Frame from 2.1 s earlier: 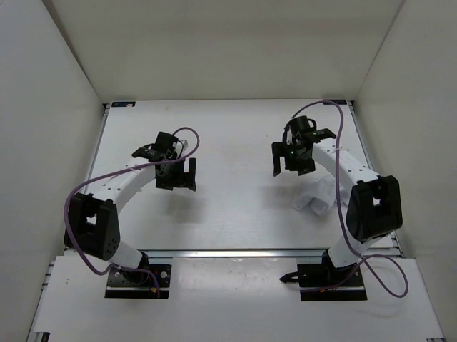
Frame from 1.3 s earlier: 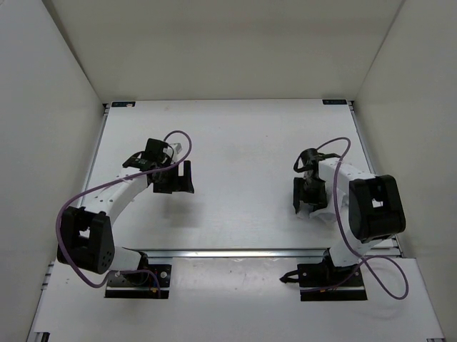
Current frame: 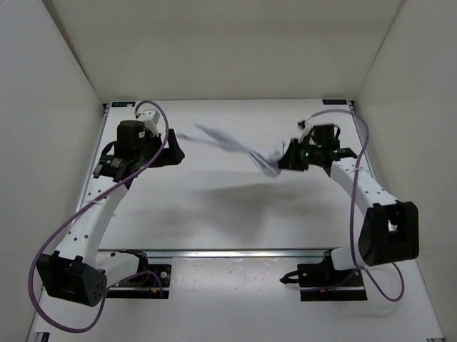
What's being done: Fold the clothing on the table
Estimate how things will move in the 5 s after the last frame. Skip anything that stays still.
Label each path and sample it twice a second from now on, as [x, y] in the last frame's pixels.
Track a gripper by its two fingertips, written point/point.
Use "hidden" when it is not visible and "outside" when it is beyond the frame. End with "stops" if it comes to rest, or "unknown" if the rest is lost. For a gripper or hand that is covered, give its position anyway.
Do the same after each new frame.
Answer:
white skirt: [239, 148] [250, 198] [254, 220] [254, 221] [254, 222] [255, 220] [254, 188] [249, 166] [244, 187] [248, 213] [241, 193]
robot's left gripper: [162, 154]/[185, 152] [209, 170]/[230, 174] [255, 206]/[269, 223] [266, 206]/[278, 225] [273, 219]/[282, 238] [278, 216]/[278, 217] [242, 169]/[243, 170] [208, 121]/[209, 122] [193, 131]/[194, 131] [202, 171]/[204, 171] [193, 142]/[215, 144]
robot's right gripper: [276, 167]/[276, 167] [281, 196]/[281, 196] [278, 196]/[278, 196] [280, 195]/[280, 195] [280, 195]/[280, 195] [281, 195]/[281, 195] [289, 167]/[289, 167] [293, 124]/[293, 124] [285, 141]/[285, 141] [273, 173]/[273, 173] [273, 143]/[287, 144]

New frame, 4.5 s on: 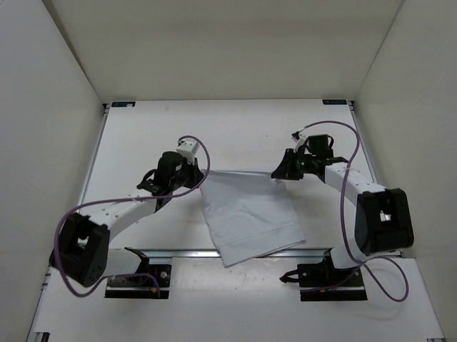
white skirt: [248, 214] [241, 193] [241, 193] [241, 193] [240, 191] [239, 189] [238, 188] [238, 187] [243, 178] [243, 160] [231, 141]
robot's left gripper: [201, 174]/[202, 174] [194, 142]/[216, 145] [192, 166]/[213, 167] [204, 203]/[205, 203] [200, 188]/[201, 188] [196, 141]/[212, 140] [195, 154]/[209, 152] [199, 151]/[210, 148] [206, 149]/[206, 149] [199, 87]/[199, 87] [196, 154]/[196, 154]
robot's right gripper: [273, 176]/[273, 176] [272, 142]/[286, 143] [277, 176]/[287, 177] [273, 206]/[273, 206] [269, 199]/[269, 199] [282, 140]/[290, 141] [268, 157]/[278, 157] [271, 149]/[276, 149] [272, 148]/[272, 148] [289, 76]/[289, 76] [274, 157]/[274, 157]

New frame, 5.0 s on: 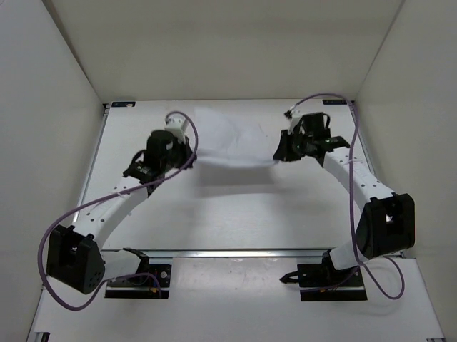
white skirt: [231, 140] [226, 184] [228, 183] [227, 184] [226, 186] [226, 187] [226, 187] [227, 184] [233, 175] [242, 162] [238, 171]
robot's left gripper: [196, 154]/[196, 154] [185, 165]/[185, 165] [185, 175]/[185, 175] [183, 173]/[183, 173] [173, 183]/[187, 181] [177, 169]/[190, 168] [191, 194]/[199, 193] [190, 196]/[194, 196] [198, 190]/[198, 190] [219, 178]/[219, 178] [220, 177]/[221, 177]
robot's right gripper: [274, 157]/[274, 157] [265, 159]/[265, 159] [256, 151]/[256, 151] [255, 152]/[255, 152] [253, 155]/[261, 154] [267, 165]/[280, 165] [260, 178]/[269, 178] [261, 177]/[263, 177] [264, 169]/[264, 169] [253, 141]/[253, 141] [232, 165]/[232, 165]

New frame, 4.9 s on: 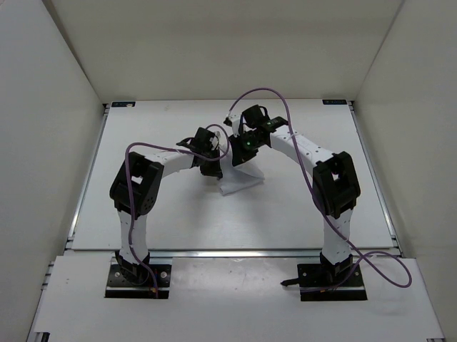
white skirt: [239, 170] [238, 173] [233, 175] [228, 175] [228, 175] [228, 175] [226, 174] [226, 174] [224, 170] stops
robot's left gripper: [220, 176]/[221, 176] [220, 177]/[220, 177] [215, 177]/[217, 177] [207, 168]/[208, 168] [207, 164]/[208, 164] [210, 170]/[213, 169] [209, 167]/[210, 166] [210, 168]/[210, 168] [210, 163]/[211, 162] [198, 150]/[210, 146] [178, 188]/[200, 185]
robot's right gripper: [233, 165]/[233, 165] [226, 174]/[226, 174] [225, 177]/[234, 175] [242, 166]/[242, 166] [226, 176]/[226, 176] [218, 197]/[218, 196] [229, 169]/[229, 169] [212, 180]/[212, 180] [216, 196]/[216, 196] [252, 154]/[257, 154] [269, 166]/[285, 166]

